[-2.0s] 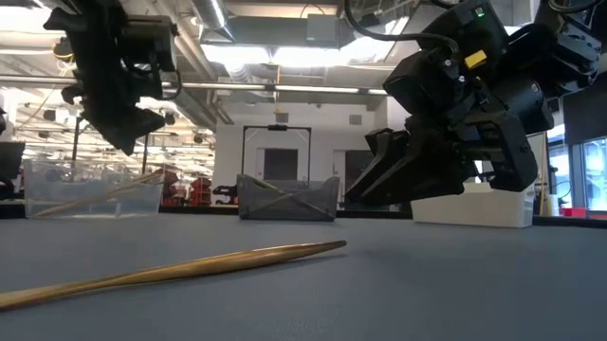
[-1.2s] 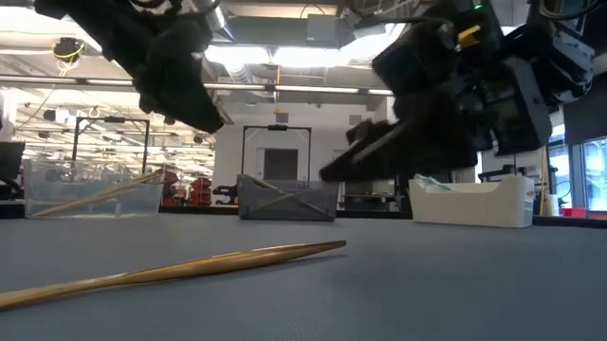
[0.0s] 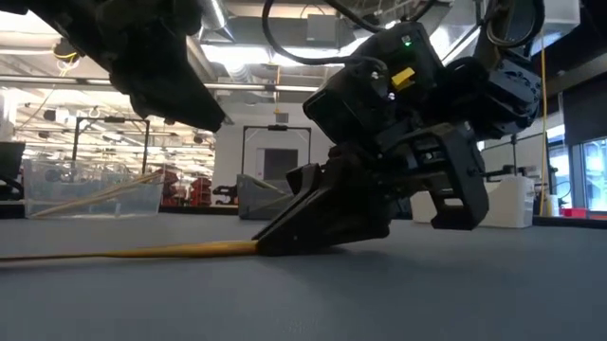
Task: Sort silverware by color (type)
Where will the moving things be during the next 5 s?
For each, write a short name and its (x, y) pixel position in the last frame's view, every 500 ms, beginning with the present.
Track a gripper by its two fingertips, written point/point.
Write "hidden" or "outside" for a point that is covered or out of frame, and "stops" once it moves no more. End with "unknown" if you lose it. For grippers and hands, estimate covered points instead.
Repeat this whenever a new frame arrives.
gold knife: (165, 251) (205, 239) (301, 181) (313, 116) (299, 30) (300, 12) (288, 16) (285, 31) (255, 52) (194, 50) (190, 36)
robot's left gripper: (219, 127)/(222, 119) (189, 101)/(185, 93) (171, 108)/(160, 100) (188, 150)/(187, 154) (243, 71)/(246, 70) (268, 9)/(269, 3) outside outside (245, 32)/(246, 32) (187, 19)/(188, 19) (190, 9)/(191, 8)
robot's right gripper: (284, 294)/(282, 294) (327, 250)/(326, 250) (339, 170)/(338, 170) (341, 128)/(341, 128) (317, 40)/(317, 40) (307, 28)/(307, 28) (300, 41)/(300, 41) (300, 42)/(300, 43) (321, 47)/(312, 54) (334, 103)/(335, 104) (334, 103)/(335, 103)

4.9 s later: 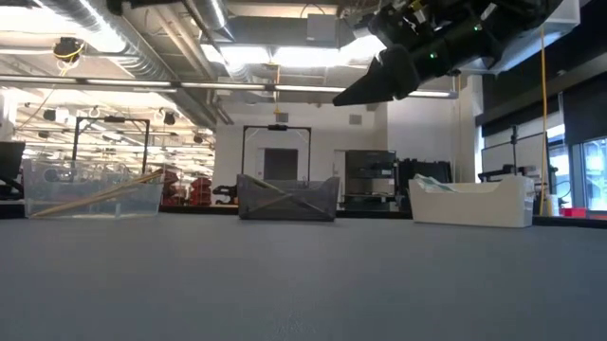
gold knife: (202, 30) (143, 57) (124, 96) (105, 134) (90, 185) (86, 196) stops
clear plastic bin: (93, 189) (93, 189) (93, 189) (93, 189) (82, 189) stops
robot's left gripper: outside (152, 62)/(153, 62) (122, 103)/(123, 103) (114, 135)/(115, 135) (89, 162)/(93, 164) (167, 130)/(171, 130) (213, 112)/(212, 109) (173, 112)/(172, 112) (168, 108)/(167, 108) (168, 108)/(167, 108) (167, 99)/(167, 99)
robot's right gripper: (334, 103)/(335, 103) (334, 103)/(335, 103) (329, 114)/(329, 113) (329, 114)/(330, 114) (329, 114)/(330, 113) (328, 112)/(329, 112) (340, 98)/(339, 99) (400, 91)/(398, 92) (442, 103)/(441, 104) (459, 123)/(458, 125) (462, 123)/(462, 125)

